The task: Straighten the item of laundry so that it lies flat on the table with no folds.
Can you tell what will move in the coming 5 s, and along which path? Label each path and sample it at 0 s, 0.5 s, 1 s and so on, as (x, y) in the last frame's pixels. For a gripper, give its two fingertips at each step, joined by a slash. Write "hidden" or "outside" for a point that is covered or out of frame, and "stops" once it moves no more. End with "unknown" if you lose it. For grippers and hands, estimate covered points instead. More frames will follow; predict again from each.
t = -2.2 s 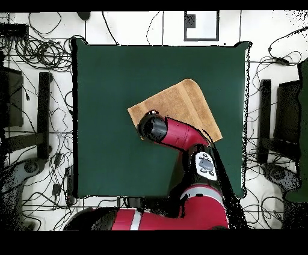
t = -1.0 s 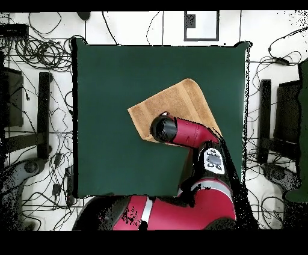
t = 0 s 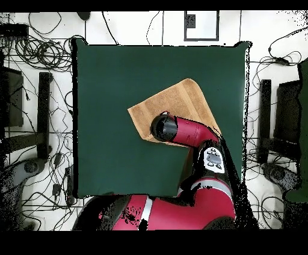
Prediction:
gripper: (169, 118)/(174, 125) (169, 118)/(174, 125) (168, 118)/(173, 125) (168, 118)/(173, 125) (168, 118)/(173, 125) (165, 118)/(170, 126) (155, 121)/(160, 128) (156, 120)/(162, 127) (159, 119)/(163, 127) (159, 121)/(164, 129) (163, 124)/(168, 132)

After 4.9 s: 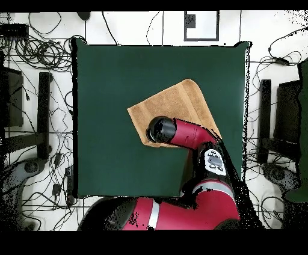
gripper: (163, 124)/(168, 131) (165, 129)/(169, 137) (166, 132)/(171, 140) (166, 132)/(171, 140) (159, 137)/(164, 145) (154, 145)/(159, 153) (154, 148)/(159, 156) (156, 155)/(161, 162) (161, 158)/(166, 165) (162, 161)/(167, 168) (161, 164)/(167, 171)

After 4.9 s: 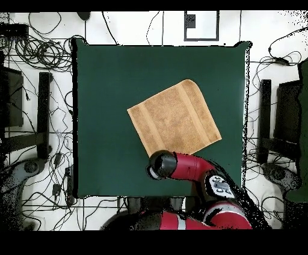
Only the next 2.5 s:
gripper: (161, 162)/(166, 169) (166, 171)/(172, 179) (173, 174)/(178, 182) (177, 172)/(183, 180) (178, 170)/(183, 177) (180, 169)/(186, 176)

